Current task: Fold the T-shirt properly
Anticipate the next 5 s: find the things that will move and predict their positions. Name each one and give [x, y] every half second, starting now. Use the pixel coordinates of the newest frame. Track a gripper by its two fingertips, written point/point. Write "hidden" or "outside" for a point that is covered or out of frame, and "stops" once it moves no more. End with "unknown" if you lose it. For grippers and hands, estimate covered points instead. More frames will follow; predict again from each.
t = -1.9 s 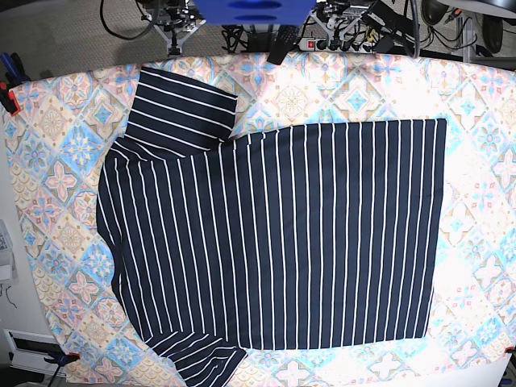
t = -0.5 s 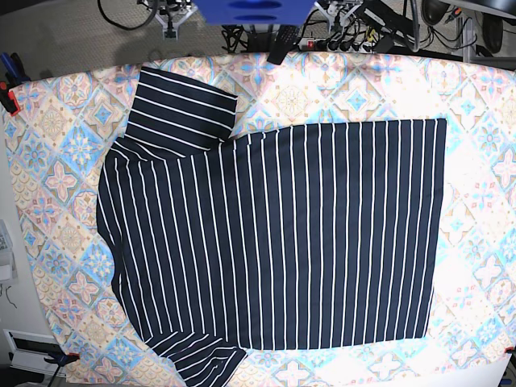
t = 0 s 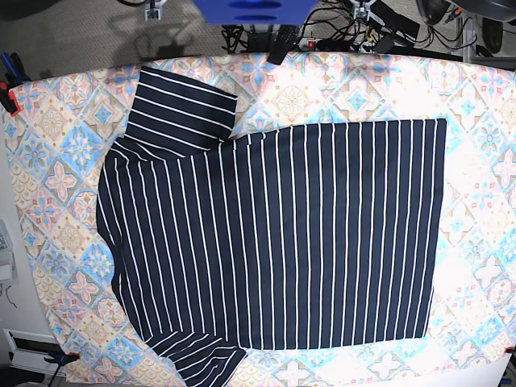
robot's left gripper: outside outside [389, 27]/[388, 26] [416, 86]/[416, 86] [398, 110]/[398, 110] [412, 109]/[404, 117] [421, 106]/[418, 116] [418, 128]/[416, 139] [411, 131]/[411, 131] stops
robot's right gripper: outside outside [97, 16]/[97, 16] [89, 53]/[89, 53] [89, 72]/[88, 72] [102, 82]/[102, 82] [106, 86]/[106, 86] [106, 86]/[106, 86] [116, 83]/[115, 83] [151, 78]/[139, 80] [163, 81]/[150, 81]

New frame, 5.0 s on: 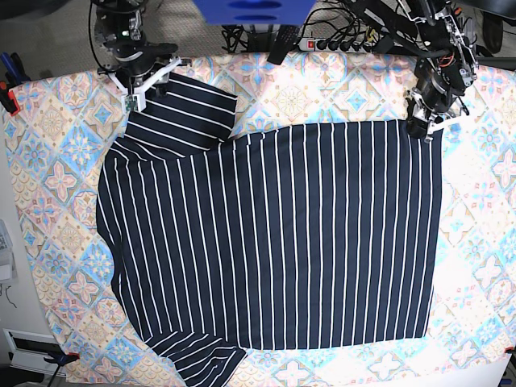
navy striped T-shirt: [268, 231] [268, 231] [268, 231] [270, 215] [268, 185] [268, 194] [268, 221] stops
robot's left gripper: [410, 131]/[410, 131] [410, 131]/[410, 132] [410, 131]/[410, 132] [412, 110]/[412, 110] [420, 72]/[420, 72] [435, 115]/[435, 115] [441, 175]/[440, 176] [433, 197]/[433, 198] [426, 191]/[425, 194] [433, 168]/[427, 182] [426, 131]/[422, 145]
robot's right gripper: [163, 81]/[150, 81] [153, 75]/[133, 74] [152, 78]/[148, 77] [144, 67]/[143, 67] [118, 31]/[117, 31] [108, 91]/[107, 91] [118, 179]/[118, 179] [118, 215]/[118, 215] [138, 215]/[137, 215] [145, 205]/[134, 204] [134, 157]/[123, 156]

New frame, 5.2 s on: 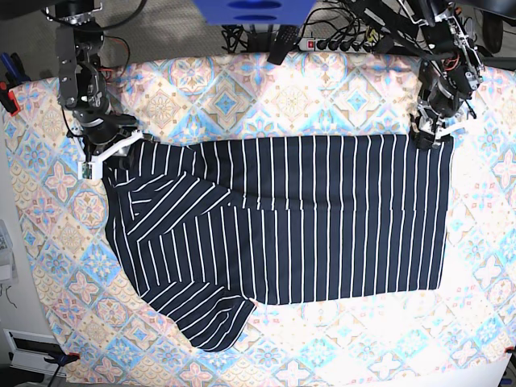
navy striped T-shirt: [271, 224] [271, 224] [271, 224] [270, 223] [266, 220] [260, 183] [258, 174] [255, 171] stops
robot's left gripper: [419, 132]/[417, 147] [413, 151]/[412, 156] [411, 151]/[411, 155] [411, 151]/[411, 155] [411, 145]/[410, 149] [409, 99]/[409, 102] [423, 79]/[423, 82] [422, 90]/[421, 94] [440, 147]/[437, 156] [449, 194]/[443, 204] [438, 224]/[430, 233]
robot's right gripper: [134, 158]/[123, 156] [136, 146]/[125, 145] [137, 137]/[122, 126] [134, 157]/[123, 147] [118, 134]/[118, 134] [106, 96]/[105, 95] [98, 81]/[98, 80] [91, 84]/[87, 80] [83, 111]/[69, 97] [102, 171]/[82, 161] [117, 197]/[95, 189]

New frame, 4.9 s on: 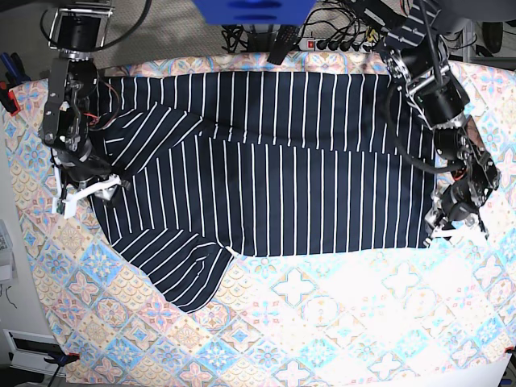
robot's left gripper: [436, 220]/[428, 230] [433, 223]/[424, 231] [437, 218]/[429, 227] [432, 211]/[424, 220] [426, 211]/[424, 213] [419, 204]/[419, 205] [429, 199]/[428, 200] [423, 189]/[423, 190] [423, 189]/[423, 190] [431, 191]/[431, 192] [435, 172]/[434, 173]
robot's right gripper: [118, 193]/[97, 185] [117, 196]/[96, 187] [118, 196]/[97, 188] [118, 196]/[96, 188] [117, 196]/[96, 188] [118, 201]/[96, 192] [128, 222]/[106, 216] [125, 237]/[103, 233] [130, 221]/[108, 221] [116, 221]/[115, 221] [103, 208]/[102, 208]

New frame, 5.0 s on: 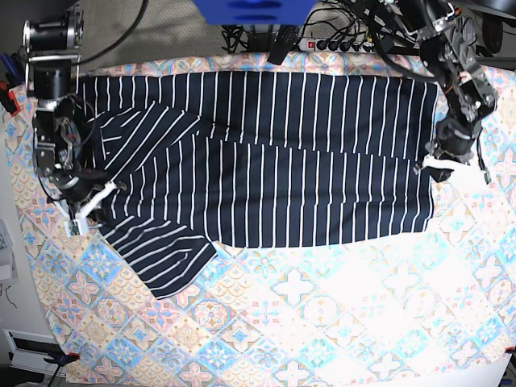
navy striped T-shirt: [250, 164] [247, 166] [247, 166] [247, 166] [247, 165] [247, 161] [242, 151] [239, 139] [238, 134] [233, 133] [225, 134]
robot's left gripper: [435, 172]/[434, 173] [436, 187]/[431, 191] [420, 214]/[408, 232] [412, 224]/[399, 242] [395, 223]/[394, 224] [413, 213]/[412, 214] [422, 186]/[421, 186] [438, 162]/[437, 163] [440, 143]/[439, 144] [431, 128]/[421, 134] [442, 154]/[431, 161]
robot's right gripper: [103, 208]/[102, 208] [97, 198]/[96, 198] [117, 199]/[116, 199] [113, 199]/[112, 199] [113, 210]/[112, 211] [114, 209]/[112, 209] [101, 200]/[100, 200] [84, 192]/[83, 192] [81, 170]/[79, 170] [80, 171]/[79, 171] [67, 167]/[58, 164]

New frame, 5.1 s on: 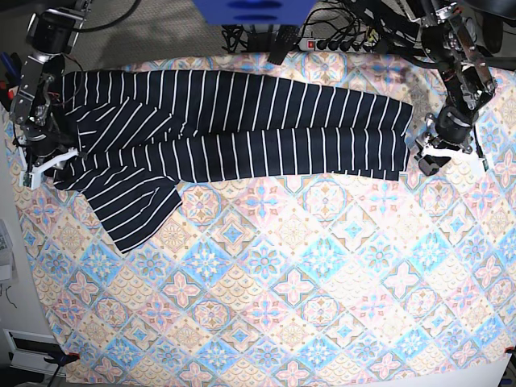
navy striped T-shirt: [223, 135] [223, 135] [223, 135] [223, 135] [223, 134] [223, 133] [223, 130] [226, 125] stops
robot's left gripper: [433, 160]/[423, 167] [384, 167]/[373, 174] [382, 152]/[372, 159] [388, 149]/[378, 156] [388, 150]/[378, 157] [391, 149]/[380, 156] [392, 152]/[381, 159] [393, 153]/[383, 160] [393, 154]/[383, 161] [413, 156]/[404, 164] [432, 146]/[415, 157]
robot's right gripper: [68, 167]/[58, 165] [55, 172]/[45, 168] [100, 232]/[88, 231] [119, 219]/[98, 219] [117, 209]/[116, 209] [92, 199]/[92, 199] [79, 152]/[79, 152] [79, 114]/[79, 114] [83, 101]/[81, 101] [103, 136]/[101, 136] [143, 121]/[129, 127]

